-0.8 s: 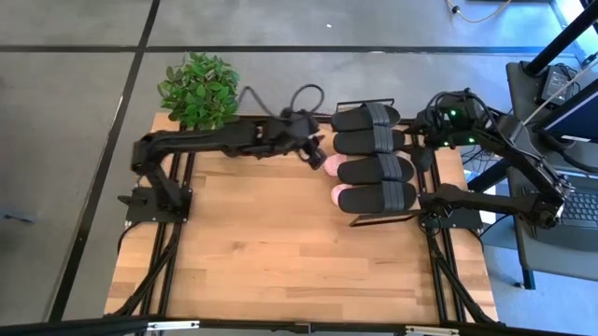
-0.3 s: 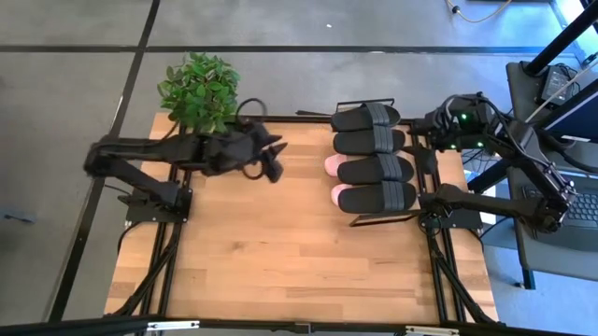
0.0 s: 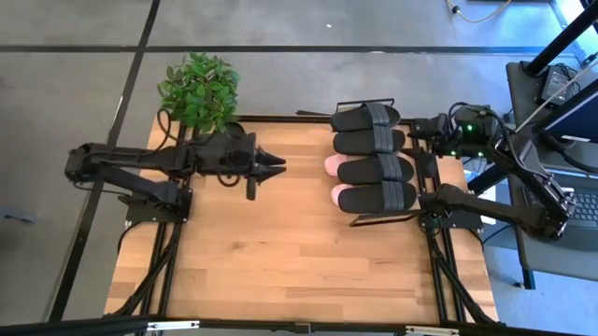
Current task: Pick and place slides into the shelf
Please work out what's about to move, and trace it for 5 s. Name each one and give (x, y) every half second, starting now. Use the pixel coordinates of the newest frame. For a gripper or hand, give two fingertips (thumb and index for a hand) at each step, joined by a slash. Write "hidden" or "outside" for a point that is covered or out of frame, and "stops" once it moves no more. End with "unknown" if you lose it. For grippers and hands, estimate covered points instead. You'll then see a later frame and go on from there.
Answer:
robot's left gripper: (287, 162)/(287, 168) (266, 159)/(266, 164) (252, 160)/(252, 165) (242, 162)/(242, 166) (238, 156)/(239, 160) (232, 153)/(234, 156) (230, 151)/(232, 155) stops
robot's right gripper: (400, 150)/(406, 136) (408, 150)/(415, 136) (415, 148)/(422, 136) (428, 148)/(436, 136) (428, 149)/(435, 138) (433, 149)/(439, 137) (437, 151)/(443, 140) (420, 145)/(427, 133) (411, 136)/(422, 128) (407, 131)/(420, 126) (418, 124)/(433, 119)

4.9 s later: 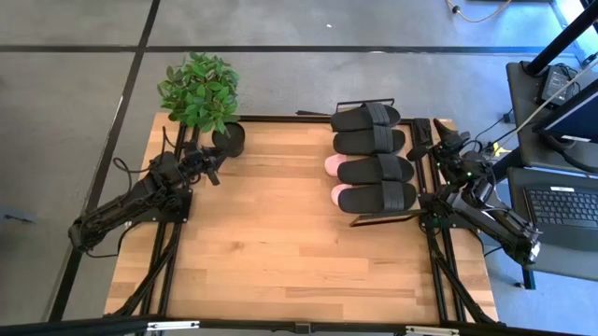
human hand: outside outside outside outside outside outside outside outside (564, 308)/(553, 303) (551, 250)/(538, 243) (547, 245)/(533, 235)
robot's right gripper: (417, 124)/(433, 119) (428, 118)/(444, 116) (433, 118)/(449, 119) stops

